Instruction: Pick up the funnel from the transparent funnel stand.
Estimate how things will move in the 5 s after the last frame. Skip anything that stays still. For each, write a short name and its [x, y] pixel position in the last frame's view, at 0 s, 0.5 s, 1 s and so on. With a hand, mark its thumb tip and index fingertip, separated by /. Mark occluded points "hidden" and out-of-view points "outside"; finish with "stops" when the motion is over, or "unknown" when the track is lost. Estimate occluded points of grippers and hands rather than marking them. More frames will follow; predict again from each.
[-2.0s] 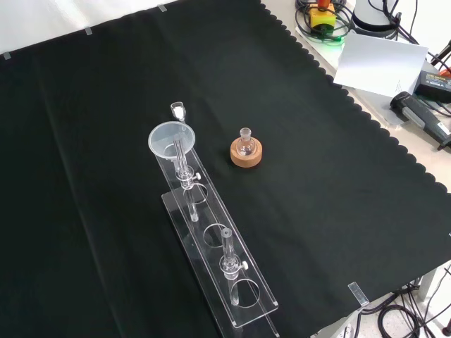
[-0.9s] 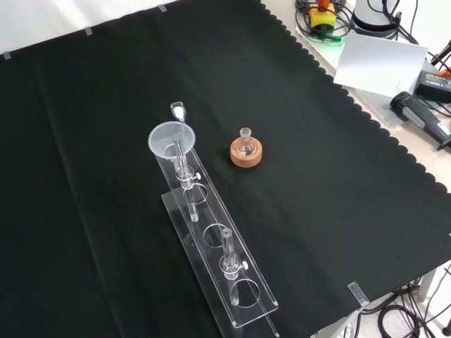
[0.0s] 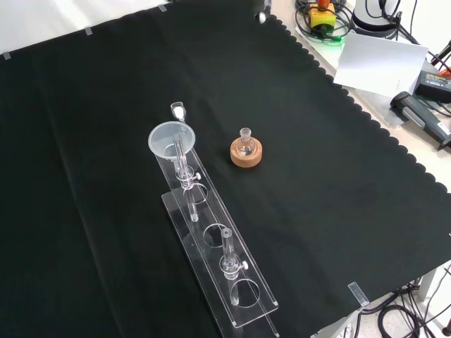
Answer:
five-fingered robot hand: [259, 21]/[170, 1] [231, 59]/[145, 40] [205, 75]/[116, 51] [181, 94]/[94, 78] [191, 93]/[106, 86] [205, 93]/[123, 89] [207, 104]/[127, 100] [210, 115]/[130, 112] [215, 129]/[137, 128] [217, 141]/[140, 142] [214, 150]/[137, 149]

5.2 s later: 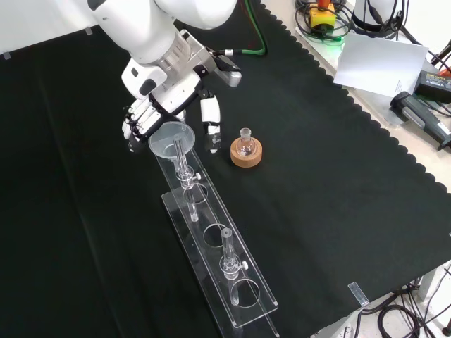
translucent plastic funnel: [173, 146] [173, 146] [173, 146] [173, 146] [175, 145] [178, 145] [177, 145] [175, 138] [171, 127] [170, 110] [174, 95]
five-fingered robot hand: [212, 153]/[135, 151] [208, 154]/[131, 151] [203, 156]/[128, 151] [202, 156]/[131, 151] [203, 158]/[136, 154] [203, 163]/[141, 157] [200, 160]/[144, 155] [196, 150]/[142, 145] [190, 140]/[137, 133] [187, 126]/[134, 115] [191, 114]/[137, 98]

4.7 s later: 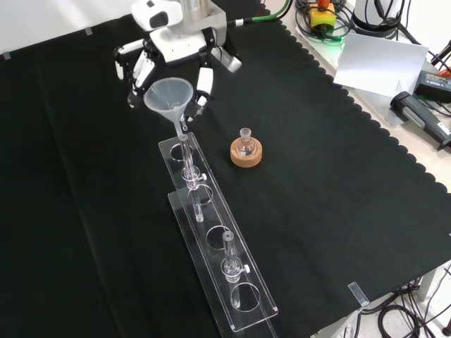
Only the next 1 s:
translucent plastic funnel: [171, 102] [177, 91] [197, 72]
five-fingered robot hand: [187, 120]/[133, 106] [193, 110]/[140, 93] [212, 93]/[160, 72]

